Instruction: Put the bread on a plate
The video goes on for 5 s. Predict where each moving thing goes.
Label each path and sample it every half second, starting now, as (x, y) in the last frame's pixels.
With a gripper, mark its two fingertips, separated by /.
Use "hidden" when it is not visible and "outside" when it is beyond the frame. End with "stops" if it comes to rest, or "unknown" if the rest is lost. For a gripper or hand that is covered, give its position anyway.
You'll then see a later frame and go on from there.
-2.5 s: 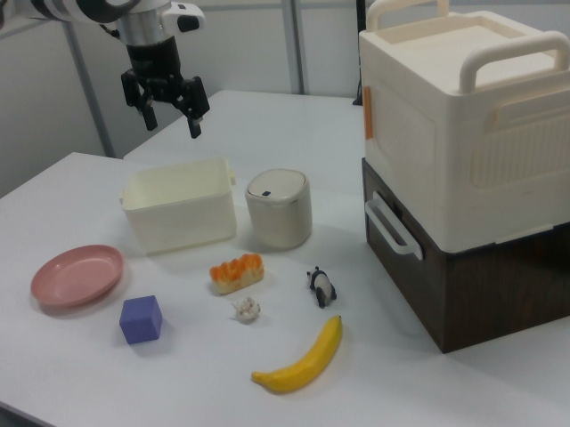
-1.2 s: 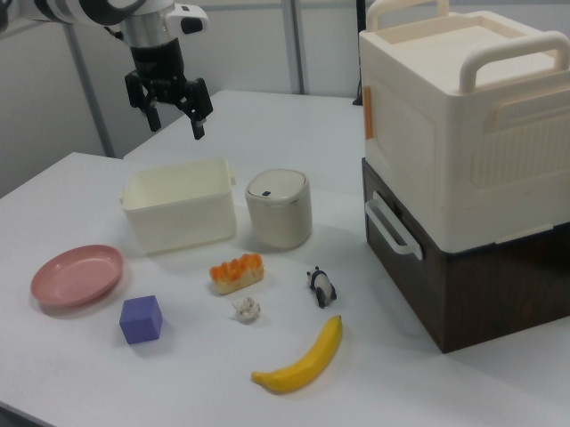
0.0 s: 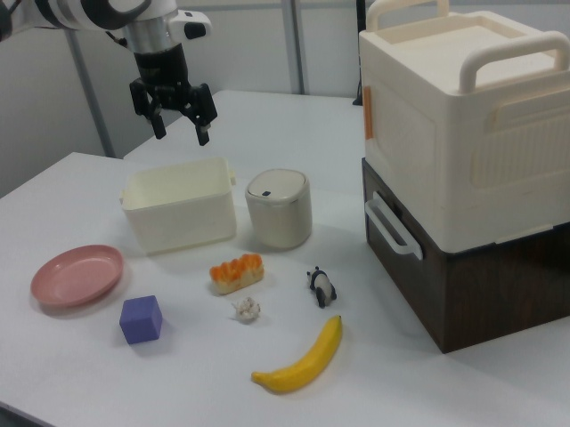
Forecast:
bread roll: (237, 273) (237, 273) (237, 273) (237, 273) (237, 273) (237, 273) (237, 273) (236, 272) (216, 245) (195, 218) (174, 190)
gripper: (204, 144)/(165, 138) (211, 161)/(173, 155) (220, 196)/(183, 189) (235, 223)/(199, 215) (250, 244)/(216, 234) (248, 264)/(214, 255) (254, 274)/(220, 265) (257, 281)/(226, 272) (248, 281)/(237, 277) (250, 246)/(243, 244) (176, 194)/(169, 194)

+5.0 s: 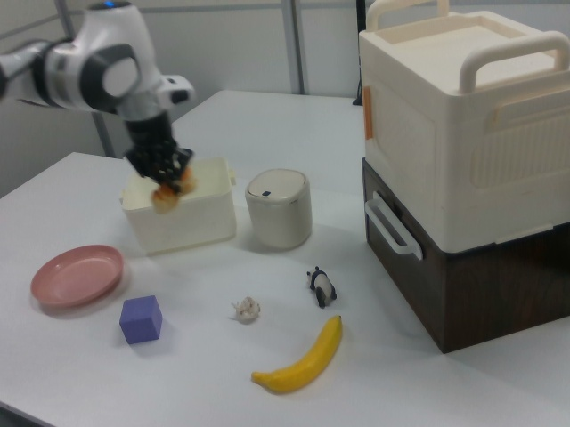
bread roll: (174, 189) (117, 204) (60, 218) (63, 238) (68, 257) (56, 275) stops
gripper: (173, 194)/(167, 193) (116, 193)/(109, 193) (61, 222)/(55, 222) (60, 255)/(54, 256) (71, 262)/(63, 263) (84, 250)/(52, 256) (118, 200)/(77, 208) (196, 172)/(156, 174) (206, 159)/(168, 153) (216, 143)/(178, 136) (214, 147)/(176, 139)

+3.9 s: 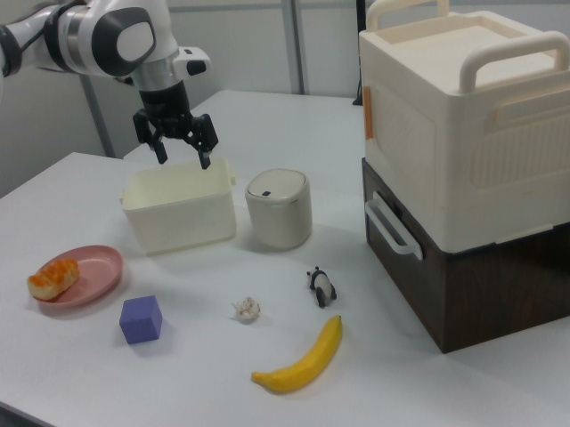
gripper: (206, 167)/(167, 163) (215, 145)/(177, 138) (214, 146)/(176, 138) (219, 148)/(181, 140) (215, 155)/(178, 146) stops

